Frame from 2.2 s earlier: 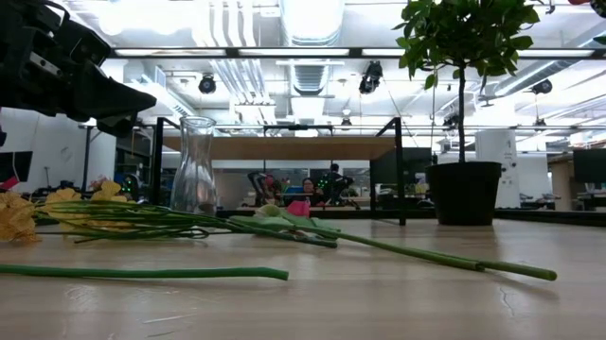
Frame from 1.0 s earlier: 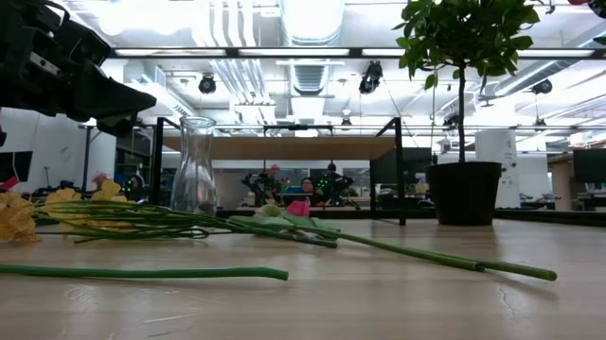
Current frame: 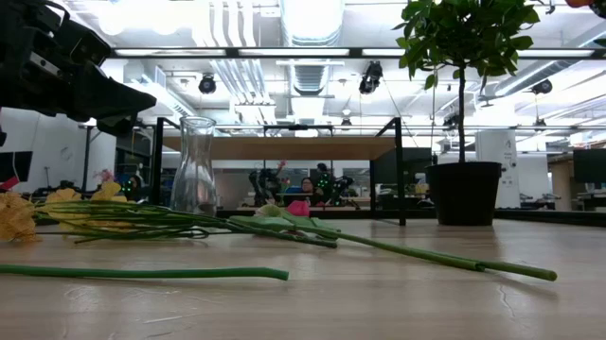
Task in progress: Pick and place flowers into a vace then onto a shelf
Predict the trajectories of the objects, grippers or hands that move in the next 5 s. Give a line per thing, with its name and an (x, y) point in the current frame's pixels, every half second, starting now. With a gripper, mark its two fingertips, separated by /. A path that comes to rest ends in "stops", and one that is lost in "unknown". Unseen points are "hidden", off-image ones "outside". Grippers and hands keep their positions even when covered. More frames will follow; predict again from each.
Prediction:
white flower bunch: hidden hidden (484, 4) (476, 4) (468, 3) (465, 5) hidden hidden (388, 4) (413, 186) (417, 224)
orange tulip: (592, 11) hidden hidden hidden hidden (593, 13) (602, 34) (602, 34) (597, 19) stops
robot's right gripper: outside outside outside outside outside outside outside outside outside (550, 3)/(544, 18) outside

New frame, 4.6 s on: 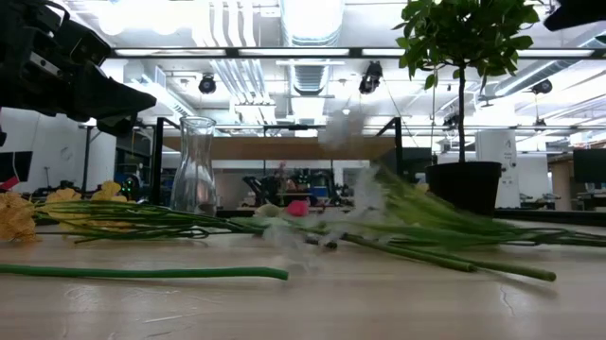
orange tulip: (597, 19) (597, 19) (597, 19) (597, 19) (597, 19) (597, 19) (586, 29) (566, 40) (552, 22) (493, 28) (474, 57)
ribbed glass vase: hidden hidden hidden hidden hidden hidden hidden hidden (585, 150) (529, 145) (535, 177)
robot's right gripper: outside/(549, 22) outside outside outside outside outside outside outside (585, 95)/(592, 99) (520, 99)/(528, 103) (516, 133)/(526, 135)

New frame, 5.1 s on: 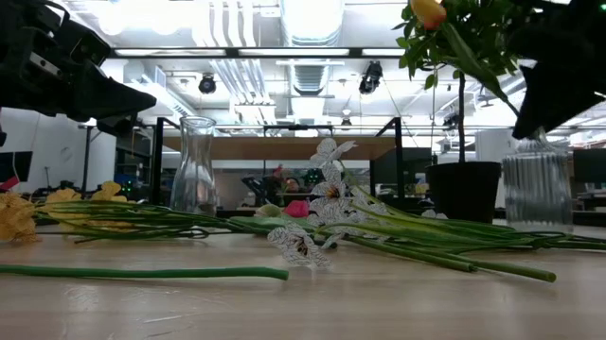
white flower bunch: (417, 225) (417, 225) (417, 225) (417, 225) (417, 225) (417, 225) (418, 225) (425, 228) (436, 212) (442, 125) (451, 12)
robot's right gripper: (518, 137)/(528, 139) (514, 134)/(530, 138) (513, 91)/(527, 107) outside/(559, 39) outside/(587, 123) (549, 199)/(542, 184) (517, 235)/(508, 216) (540, 260)/(524, 242) (556, 256)/(555, 256) (535, 130)/(534, 130) outside

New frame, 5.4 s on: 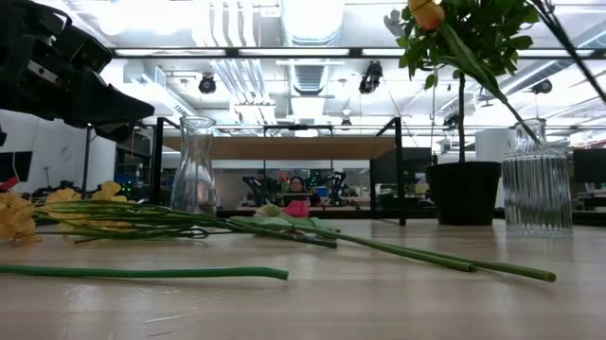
white flower bunch: (492, 6) (492, 8) (488, 8) (480, 9) (475, 12) (471, 13) (467, 15) (464, 25) (467, 30) (470, 35) (474, 38)
robot's right gripper: outside outside outside outside outside outside outside (464, 18)/(465, 18) (463, 35)/(463, 35) (478, 56)/(478, 56) (478, 53)/(480, 57)

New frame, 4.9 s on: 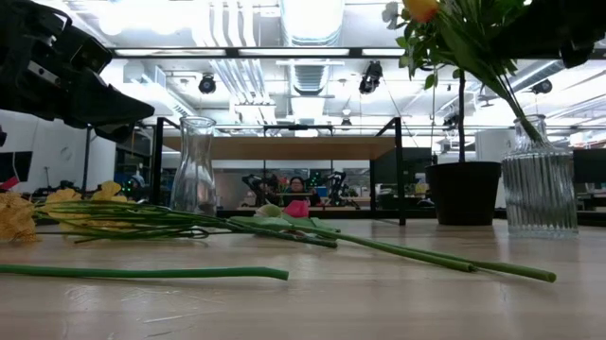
orange tulip: (468, 58) (486, 55) (489, 55) (489, 57) (489, 57) (489, 57) (489, 57) (489, 57) hidden (489, 57) (489, 57)
ribbed glass vase: (539, 181) (516, 183) stops
robot's right gripper: (478, 53)/(479, 55) (483, 53)/(487, 62) (494, 40)/(495, 56) (528, 33)/(520, 58) (603, 30)/(576, 66) outside outside (463, 4)/(468, 51) (359, 158)/(388, 167) (357, 196)/(376, 197) (358, 222)/(388, 221)

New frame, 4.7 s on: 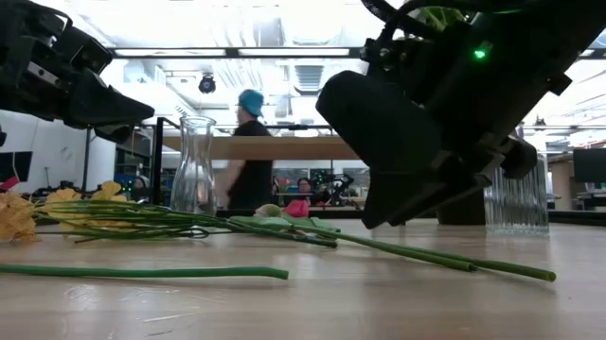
pink tulip: (374, 238) (374, 238) (380, 239) (414, 240) (460, 238) (487, 237) (492, 237) (492, 237) (494, 236) (495, 233) hidden
robot's right gripper: (367, 220)/(387, 219) (357, 228)/(389, 226) (377, 256)/(395, 254) (455, 256)/(455, 256) outside outside (475, 198)/(487, 194) (492, 233)/(500, 225) (508, 261)/(514, 254) (525, 217)/(526, 217) outside

